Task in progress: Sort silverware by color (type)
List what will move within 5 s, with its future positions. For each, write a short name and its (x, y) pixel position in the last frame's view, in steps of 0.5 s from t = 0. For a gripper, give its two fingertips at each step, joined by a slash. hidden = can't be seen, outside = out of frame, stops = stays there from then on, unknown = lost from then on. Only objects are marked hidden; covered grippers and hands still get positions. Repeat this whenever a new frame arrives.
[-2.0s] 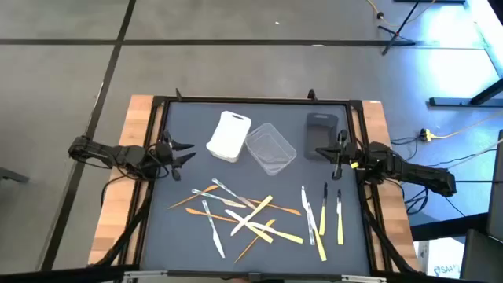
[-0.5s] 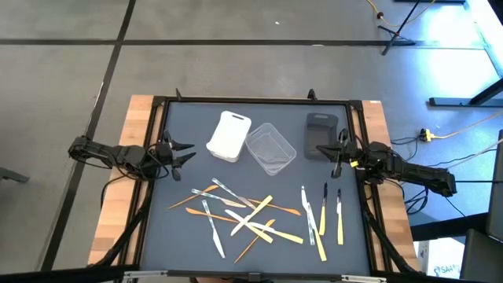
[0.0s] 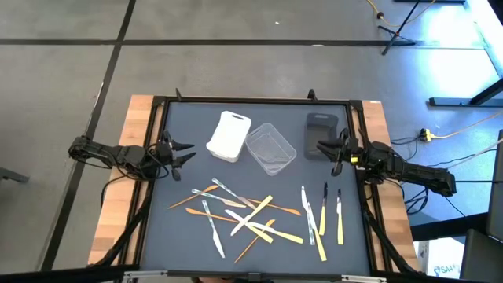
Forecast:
robot's right gripper: (317, 146)/(318, 143) (326, 146)/(324, 136) (332, 141)/(330, 131) (314, 144)/(314, 137) (305, 165)/(307, 158) (307, 187)/(312, 180) (312, 210)/(320, 204) (318, 221)/(327, 216) stops

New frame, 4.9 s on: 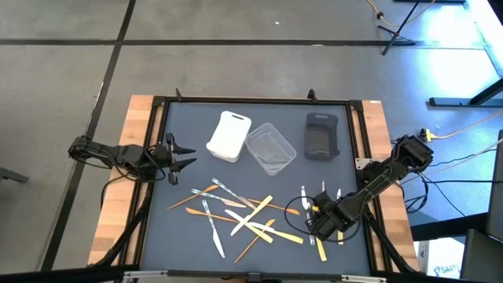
yellow-handled knife: (323, 208) (320, 208) (318, 208) (319, 210) (318, 198) (326, 174) (329, 156) (324, 147) (323, 143) stops
robot's right gripper: (320, 222)/(326, 219) (322, 220)/(323, 219) (321, 219)/(323, 218) (322, 221)/(324, 220) (319, 206)/(320, 206) (327, 180)/(329, 180) (329, 164)/(330, 164) (324, 155)/(326, 155) (326, 150)/(327, 151) (326, 148)/(327, 148) (325, 144)/(327, 144)

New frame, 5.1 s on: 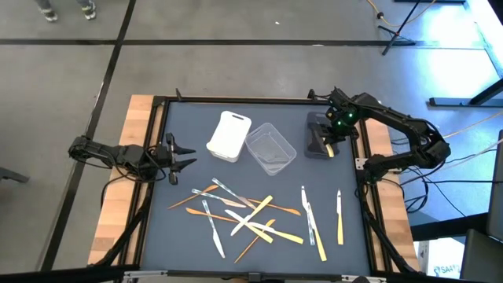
robot's right gripper: (325, 144)/(327, 144) (324, 144)/(328, 144) (322, 143)/(328, 143) (323, 144)/(328, 144) (328, 137)/(334, 138) (331, 137)/(336, 138) (310, 155)/(314, 154) (311, 179)/(315, 177) (316, 203)/(321, 200) (326, 222)/(332, 220) (336, 232)/(342, 230)

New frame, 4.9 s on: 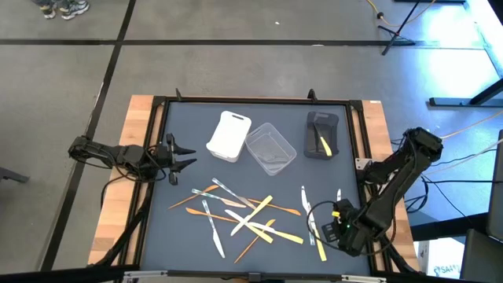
yellow-handled knife: (340, 217) (340, 217) (340, 217) (335, 216) (332, 216) (331, 220) (323, 210) (326, 190) (328, 171) (327, 151) (326, 139)
robot's right gripper: (335, 232)/(342, 230) (338, 233)/(344, 231) (336, 233)/(343, 231) (335, 234)/(341, 232) (337, 233)/(339, 232) (337, 237)/(339, 236) (331, 226)/(333, 225) (329, 205)/(330, 204) (335, 181)/(337, 181) (332, 164)/(334, 164) (331, 150)/(333, 149)

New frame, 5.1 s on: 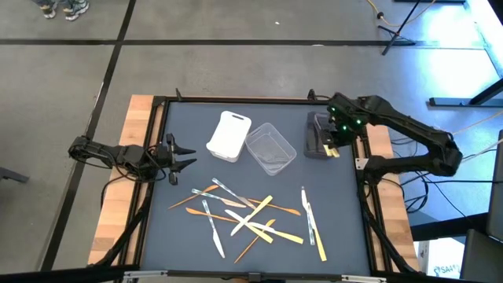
robot's left gripper: (196, 152)/(197, 159) (196, 152)/(197, 159) (196, 152)/(197, 159) (196, 152)/(197, 159) (196, 152)/(197, 159) (196, 151)/(196, 158) (196, 150)/(196, 156) (203, 160)/(203, 167) (195, 193)/(196, 199) (191, 200)/(193, 206) (191, 199)/(193, 205)
robot's right gripper: (331, 148)/(333, 148) (329, 147)/(331, 146) (326, 147)/(328, 147) (325, 147)/(327, 146) (322, 147)/(329, 145) (322, 147)/(329, 145) (324, 143)/(332, 141) (329, 132)/(336, 130) (324, 130)/(331, 126) (312, 141)/(318, 136) (301, 156)/(306, 150)

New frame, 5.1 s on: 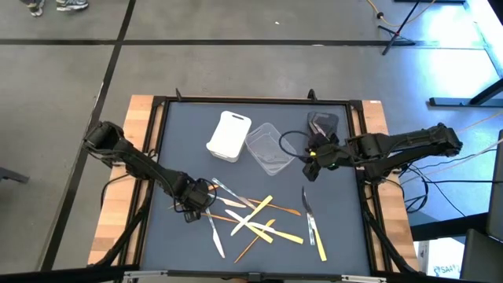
slim copper-colored knife: (194, 197) (191, 197) (190, 197) (191, 197) (194, 199) (196, 200) (203, 181) (209, 154) (220, 150) (223, 145) (221, 141)
robot's left gripper: (191, 199)/(192, 205) (185, 198)/(187, 204) (188, 194)/(191, 200) (189, 197)/(190, 201) (189, 200)/(189, 200) (197, 201)/(197, 201) (206, 178)/(207, 179) (211, 154)/(211, 155) (221, 151)/(222, 151) (223, 147)/(224, 147) (222, 142)/(223, 142)

